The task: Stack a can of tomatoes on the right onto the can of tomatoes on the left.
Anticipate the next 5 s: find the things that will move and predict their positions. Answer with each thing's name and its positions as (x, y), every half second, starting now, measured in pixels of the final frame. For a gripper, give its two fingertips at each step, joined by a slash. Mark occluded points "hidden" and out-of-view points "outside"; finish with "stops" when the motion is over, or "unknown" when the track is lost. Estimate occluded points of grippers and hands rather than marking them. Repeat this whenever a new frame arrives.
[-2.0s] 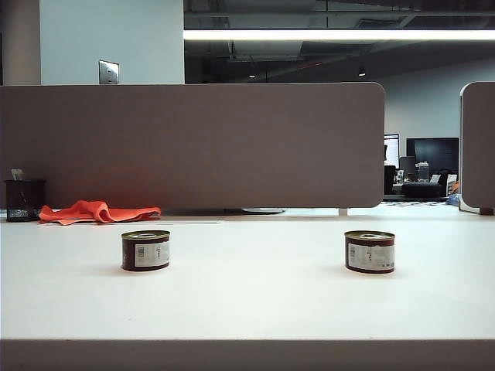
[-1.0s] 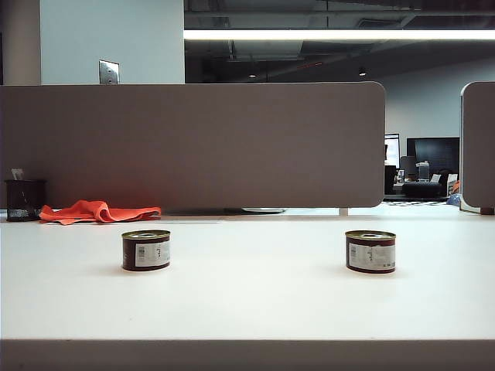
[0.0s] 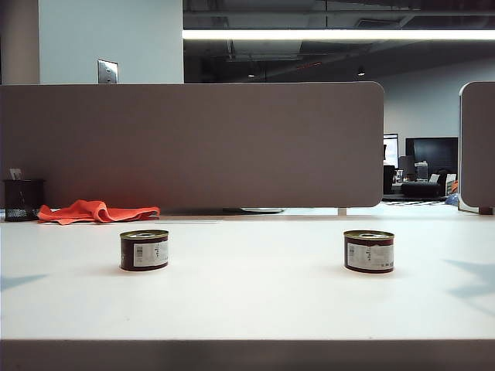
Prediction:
dark red tomato can with white label: (370, 252) (370, 252) (370, 252) (370, 252) (370, 252) (370, 252) (370, 251) (318, 169) (215, 126) (157, 195) (147, 201)
robot's right gripper: outside (368, 72)/(427, 77) (353, 172)/(408, 169) (338, 226)/(397, 226) (339, 250)/(399, 250) (345, 254)/(401, 254) (351, 253)/(393, 253) (300, 170)/(336, 175) (171, 113)/(209, 119) (137, 202)/(177, 195) (126, 207)/(168, 201)

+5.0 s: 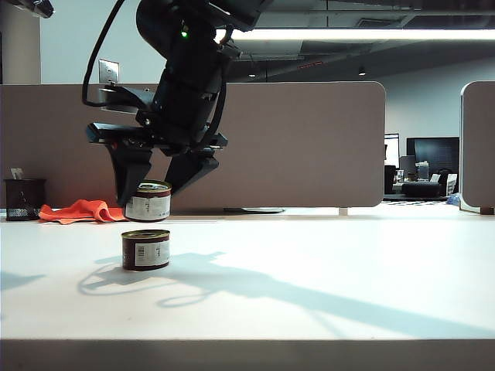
dark red tomato can with white label: (147, 201) (145, 212) (143, 220) stops
robot's right gripper: (126, 207)/(168, 201) (122, 226)/(165, 219) (120, 192)/(172, 186) (242, 100)/(243, 100) outside outside (478, 115)/(486, 115) (467, 129)/(468, 129) (462, 114)/(463, 114) (471, 126)/(471, 126) outside

